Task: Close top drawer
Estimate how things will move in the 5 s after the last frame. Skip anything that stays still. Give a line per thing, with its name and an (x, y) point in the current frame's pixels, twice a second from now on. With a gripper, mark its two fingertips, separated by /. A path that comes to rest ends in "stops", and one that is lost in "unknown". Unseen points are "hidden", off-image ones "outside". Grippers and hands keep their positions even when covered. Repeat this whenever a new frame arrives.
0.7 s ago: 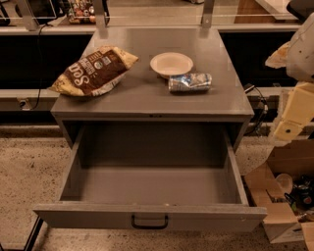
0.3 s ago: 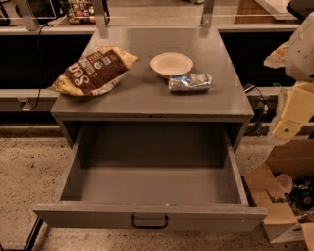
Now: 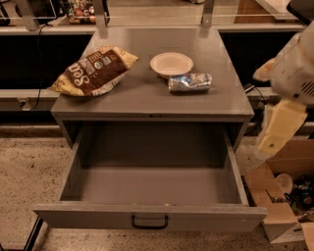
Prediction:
gray top drawer: (152, 177) (152, 177) (152, 177) (152, 179) (152, 185) (152, 183) (152, 183) (152, 183) (152, 183) (152, 183) (152, 177)
robot gripper: (254, 76)/(257, 154) (224, 123)/(221, 185) (202, 184)/(199, 213) (203, 203)/(201, 217) (203, 217)/(203, 225) (204, 211)/(204, 217) (204, 201)/(201, 219) (205, 204)/(201, 227) (210, 233)/(209, 239) (211, 244)/(211, 249) (203, 234)/(203, 238)

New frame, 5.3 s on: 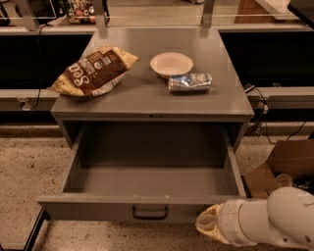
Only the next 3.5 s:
gray top drawer: (152, 172) (152, 161) (153, 152) (153, 149) (153, 148) (153, 144) (153, 141) (153, 139)
robot gripper: (197, 222)/(196, 226) (184, 196)/(184, 201) (174, 186)/(173, 190) (175, 182)/(175, 187) (181, 172)/(181, 176) (181, 163)/(180, 166) (181, 155)/(180, 159) (181, 150)/(180, 154)

